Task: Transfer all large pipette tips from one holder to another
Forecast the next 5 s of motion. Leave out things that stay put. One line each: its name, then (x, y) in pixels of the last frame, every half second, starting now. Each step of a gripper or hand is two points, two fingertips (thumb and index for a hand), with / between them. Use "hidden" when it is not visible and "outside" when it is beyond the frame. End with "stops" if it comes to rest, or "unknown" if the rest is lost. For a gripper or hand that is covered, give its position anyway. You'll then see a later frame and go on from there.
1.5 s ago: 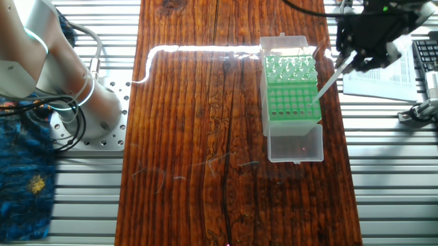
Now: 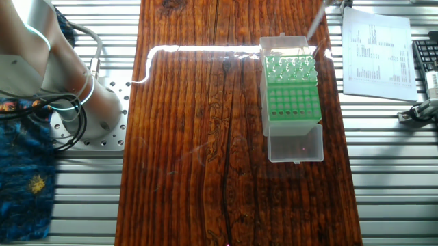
large translucent pipette tip: (316, 21) (304, 30) (300, 34) (297, 36) (295, 38) (294, 40) (289, 55) (286, 64) stops
black robot hand: (319, 3)/(326, 6) (307, 11)/(314, 15) (303, 15)/(309, 20) (299, 17)/(306, 22) (297, 19)/(304, 24) (296, 20)/(303, 26) (293, 21)/(302, 28) (292, 20)/(301, 29) (291, 22)/(298, 30) (289, 24)/(294, 31) (289, 53)/(293, 61)
gripper: (320, 3)/(322, 5) (308, 13)/(311, 15) (303, 16)/(306, 19) (300, 18)/(303, 21) (298, 20)/(301, 23) (296, 22)/(299, 25) (295, 23)/(298, 26) (293, 22)/(299, 28) (290, 25)/(295, 30) (289, 33)/(289, 33) (291, 70)/(291, 70)

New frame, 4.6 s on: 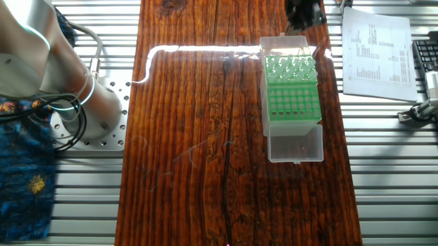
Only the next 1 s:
black robot hand: (289, 25)/(293, 31) (289, 63)/(294, 71) (294, 69)/(295, 77)
gripper: (290, 48)/(290, 48) (291, 76)/(291, 76) (294, 75)/(294, 75)

